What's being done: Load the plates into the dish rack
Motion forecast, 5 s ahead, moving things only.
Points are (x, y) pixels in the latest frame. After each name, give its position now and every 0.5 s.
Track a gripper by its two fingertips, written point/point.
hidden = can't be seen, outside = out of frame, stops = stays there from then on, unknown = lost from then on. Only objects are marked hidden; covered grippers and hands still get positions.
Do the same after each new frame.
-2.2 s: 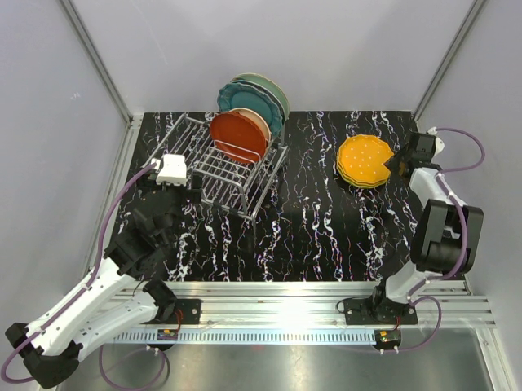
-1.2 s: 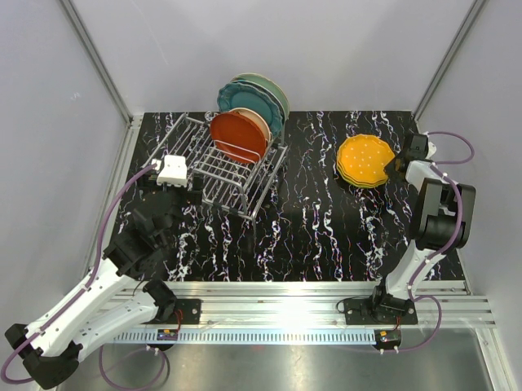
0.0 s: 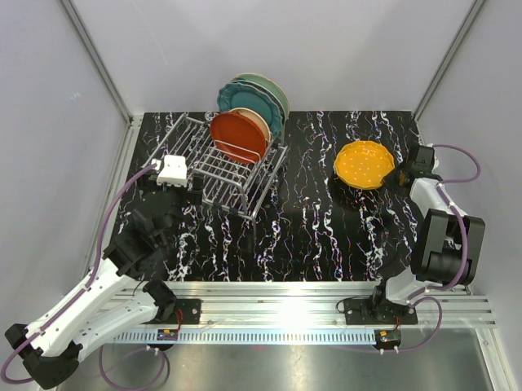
robot's right gripper: (383, 183)/(384, 183) (382, 182)/(384, 183) (380, 178)/(384, 183) (378, 176)/(385, 184) (376, 177)/(384, 186) (370, 176)/(379, 188) (369, 176)/(376, 186) (371, 176)/(375, 183) (374, 173)/(377, 179) (375, 170)/(378, 174) (379, 165)/(382, 169)

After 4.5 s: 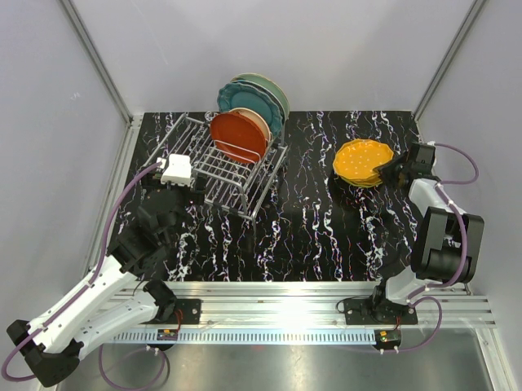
yellow-orange polka-dot plate: (363, 160) (365, 155) (366, 150) (357, 150) (322, 159) (296, 173) (287, 176) (284, 171) (280, 163) (275, 153) (275, 148)
robot's left gripper: (160, 172)/(195, 176) (160, 172)/(195, 176) (159, 172)/(194, 175) (158, 172)/(193, 175) (160, 172)/(195, 175) (169, 164)/(205, 169) (219, 145)/(250, 158) (240, 152)/(259, 161) (252, 154)/(252, 154) (244, 140)/(244, 140) (249, 136)/(249, 136)
robot's right gripper: (376, 169)/(378, 174) (379, 164)/(382, 168) (381, 157)/(384, 162) (375, 157)/(379, 161) (344, 162)/(348, 164) (317, 174)/(321, 174) (311, 171)/(316, 170) (309, 164)/(313, 162) (307, 160)/(311, 158) (294, 153)/(299, 148) (294, 149)/(299, 143)

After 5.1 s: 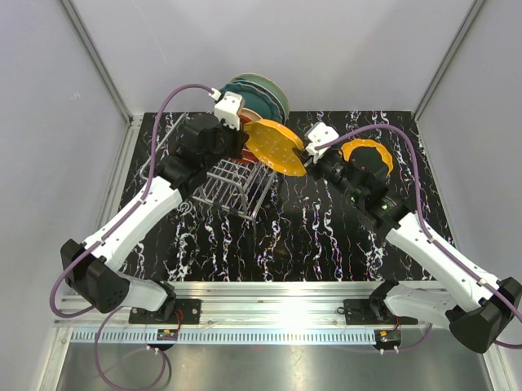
yellow-orange polka-dot plate: (275, 147) (270, 147) (263, 147) (256, 146) (250, 145) (249, 145) (248, 145) stops
robot's left gripper: (248, 136)/(248, 136) (242, 134)/(242, 134) (233, 136)/(233, 136) (225, 134)/(226, 134) (222, 133)/(222, 133) (221, 133)/(221, 133) (221, 133)/(221, 133) (221, 132)/(222, 132) (221, 132)/(222, 132) (220, 132)/(220, 132) (213, 132)/(222, 134)
robot's right gripper: (293, 149)/(298, 143) (286, 148)/(292, 143) (279, 149)/(284, 143) (272, 145)/(277, 140) (263, 148)/(269, 140) (263, 147)/(268, 140) (261, 151)/(270, 141) (266, 152)/(275, 142) (269, 149)/(275, 143) (265, 143)/(270, 137) (257, 138)/(263, 131)

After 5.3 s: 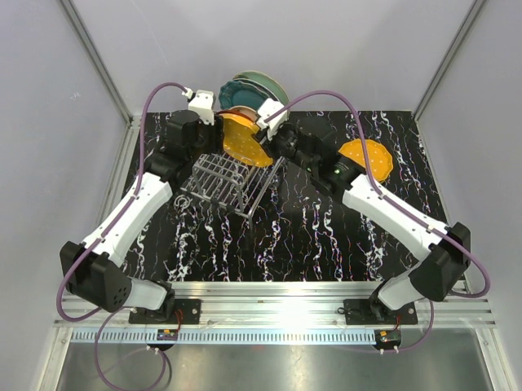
yellow-orange polka-dot plate: (245, 141) (242, 141) (241, 141) (240, 141) (238, 142) (238, 141) (235, 142) (232, 143) stops
robot's left gripper: (207, 132)/(223, 135) (203, 131)/(221, 134) (201, 130)/(221, 133) (199, 129)/(219, 132) (200, 128)/(216, 130) (196, 127)/(216, 131) (194, 126)/(215, 129) (191, 124)/(212, 127) (185, 122)/(215, 126) stops
robot's right gripper: (252, 135)/(258, 129) (242, 136)/(249, 125) (235, 138)/(245, 123) (234, 138)/(244, 123) (237, 134)/(243, 126) (235, 132)/(240, 124) (233, 132)/(238, 124) (230, 133)/(235, 126) (229, 138)/(240, 123) (230, 137)/(243, 120) (235, 131)/(252, 113)

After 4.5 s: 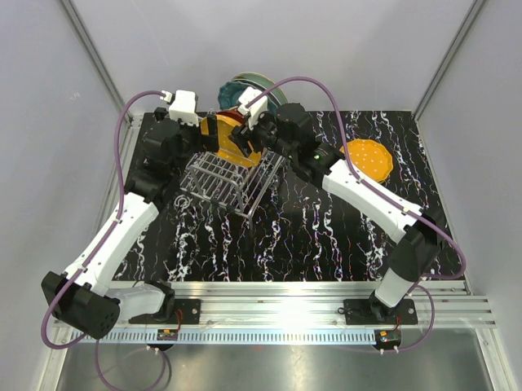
robot's left gripper: (184, 122)/(216, 126) (183, 122)/(216, 126) (182, 122)/(215, 126) (181, 121)/(214, 125) (178, 120)/(212, 124) (160, 136)/(195, 138) (154, 141)/(189, 142) (152, 141)/(188, 142) stops
robot's right gripper: (230, 137)/(243, 120) (235, 131)/(252, 112) (238, 129)/(256, 111) (242, 132)/(260, 113) (338, 127)/(357, 127) (392, 157)/(406, 169) (384, 168)/(394, 178) (387, 174)/(388, 175) (385, 174)/(386, 174) (381, 172)/(382, 173) (379, 181)/(379, 181)

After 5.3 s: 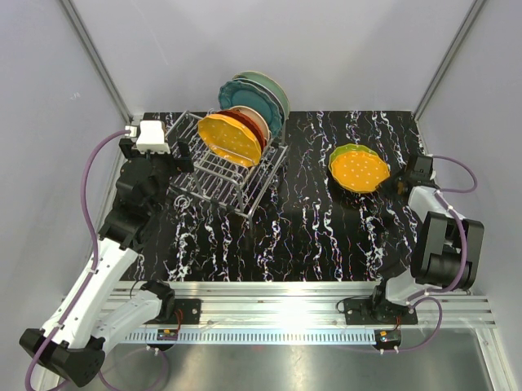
yellow-orange polka-dot plate: (360, 171) (359, 169) (358, 165) (358, 163) (358, 163) (354, 164) (335, 175) (308, 198) (307, 203) stops
robot's right gripper: (378, 188)/(378, 188) (375, 185)/(379, 191) (375, 181)/(378, 187) (377, 181)/(377, 181) (376, 181)/(376, 181) (374, 177)/(374, 177) (357, 186)/(357, 186) (334, 205)/(334, 205) (331, 216)/(331, 216) stops

